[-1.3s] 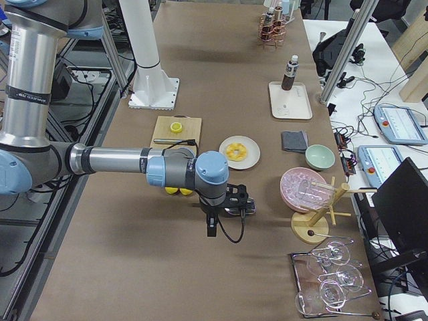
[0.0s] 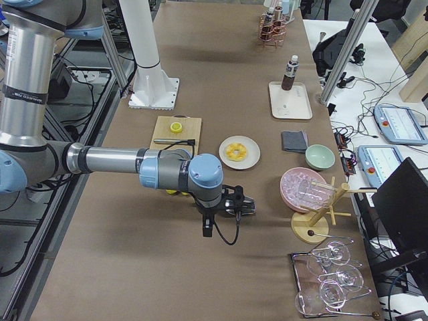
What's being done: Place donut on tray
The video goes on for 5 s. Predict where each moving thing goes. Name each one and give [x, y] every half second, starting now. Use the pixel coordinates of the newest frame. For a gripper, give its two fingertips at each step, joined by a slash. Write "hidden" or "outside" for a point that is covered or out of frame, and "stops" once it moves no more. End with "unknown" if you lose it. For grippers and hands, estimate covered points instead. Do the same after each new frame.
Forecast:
white round plate: [239, 152] [239, 152] [239, 152] [239, 152] [239, 152] [239, 152] [239, 152] [239, 152] [240, 152] [243, 148] [246, 144]
yellow glazed donut: [236, 152] [236, 152] [236, 152] [236, 152] [236, 152] [236, 152] [236, 152] [236, 152] [236, 151] [240, 147] [243, 143]
robot gripper: [207, 237]/[208, 226] [204, 241]/[205, 230] [200, 245]/[202, 233] [198, 247]/[201, 236] [209, 235]/[211, 225] [216, 214]/[219, 205] [223, 192]/[225, 183] [228, 177]/[230, 169] [229, 175]/[233, 166] [231, 169]/[234, 161] [232, 163]/[236, 156]

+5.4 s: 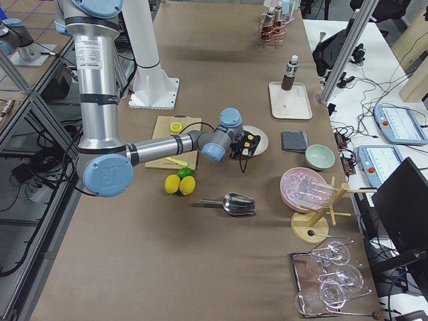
white round plate: [249, 140] [276, 121] [287, 109] [291, 101] [291, 99] [289, 103] stops
yellow glazed donut: [245, 140] [273, 120] [284, 108] [288, 100] [289, 98] [287, 101] stops
robot gripper: [233, 159]/[237, 152] [260, 134]/[264, 129] [270, 118]/[274, 114] [273, 107]/[276, 104] [271, 104]/[274, 100] [265, 106]/[269, 101] [258, 126]/[263, 120] [248, 158]/[252, 151] [233, 198]/[235, 188] [218, 237]/[218, 226] [210, 247]/[212, 236]

